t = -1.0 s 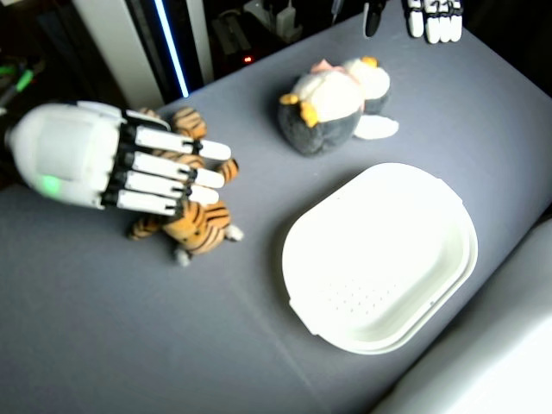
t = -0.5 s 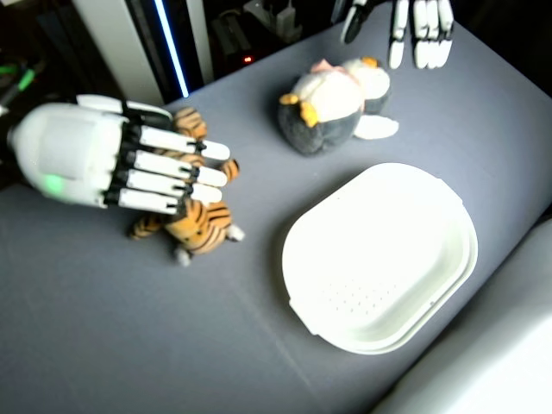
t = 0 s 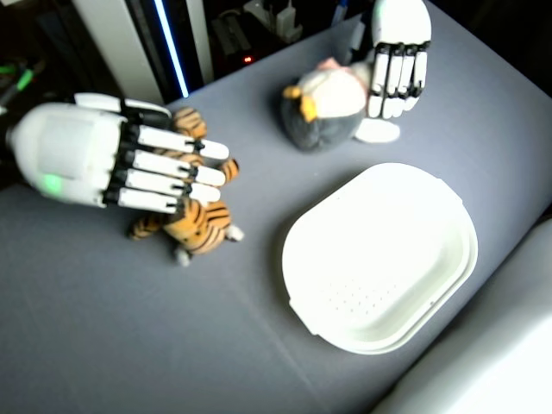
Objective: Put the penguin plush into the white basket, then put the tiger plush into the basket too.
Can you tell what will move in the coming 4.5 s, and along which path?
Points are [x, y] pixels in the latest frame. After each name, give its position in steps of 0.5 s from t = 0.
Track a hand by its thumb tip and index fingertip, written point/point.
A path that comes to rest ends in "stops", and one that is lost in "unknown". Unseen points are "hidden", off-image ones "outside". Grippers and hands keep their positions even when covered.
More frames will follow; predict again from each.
grey and white penguin plush: [339, 103] [374, 91] [429, 136] [442, 176] stops
orange striped tiger plush: [185, 186] [185, 186] [185, 186] [186, 187] [186, 188] [187, 189] [197, 190] [291, 235] [336, 252] [359, 258]
left robot hand: [170, 116]/[228, 152] [173, 119]/[229, 154] [175, 122]/[230, 156] [177, 124]/[229, 156] [178, 132]/[225, 158] [178, 141]/[222, 159] [194, 144]/[230, 154] [297, 175]/[340, 186] [292, 160]/[356, 176] [262, 137]/[346, 158]
right robot hand: [349, 64]/[373, 116] [390, 51]/[414, 92] [427, 82]/[475, 120] [412, 112]/[476, 141] [398, 96]/[457, 112] [385, 81]/[439, 84] [378, 76]/[433, 76] [381, 74]/[438, 74] [380, 69]/[441, 63] [379, 63]/[442, 52]

